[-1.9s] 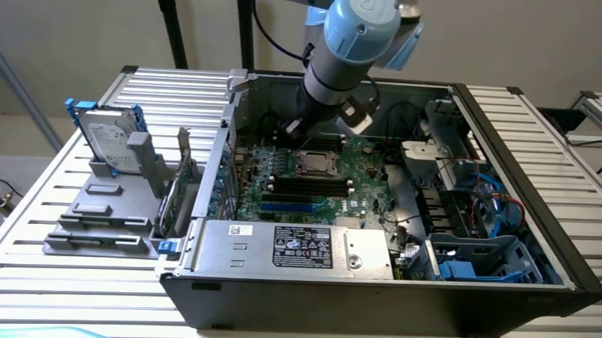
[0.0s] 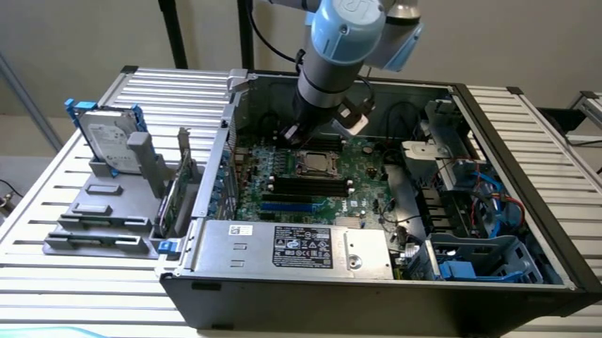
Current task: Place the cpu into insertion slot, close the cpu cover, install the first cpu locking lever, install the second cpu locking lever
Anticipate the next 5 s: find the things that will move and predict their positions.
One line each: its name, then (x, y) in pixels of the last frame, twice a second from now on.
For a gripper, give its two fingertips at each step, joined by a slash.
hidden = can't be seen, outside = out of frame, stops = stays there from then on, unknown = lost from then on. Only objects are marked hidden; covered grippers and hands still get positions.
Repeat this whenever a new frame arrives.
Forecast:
metal cpu locking lever: (295, 138) (299, 137) (303, 137) (307, 138) (310, 140) (312, 142) stops

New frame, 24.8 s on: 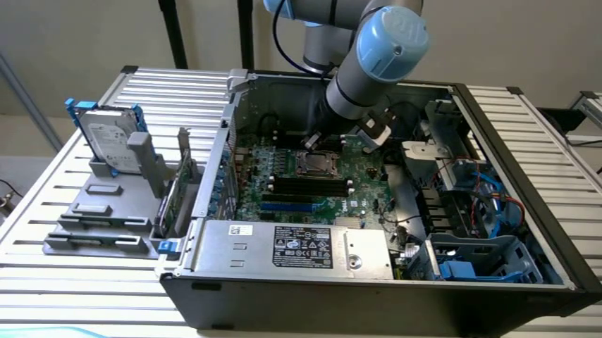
gripper: (312, 149)/(312, 149) (312, 149)/(312, 149) (312, 149)/(312, 149) (313, 149)/(313, 149) (314, 153)/(314, 153) (315, 156)/(315, 156) (313, 159)/(314, 159) (310, 162)/(310, 161) (303, 163)/(304, 163) stops

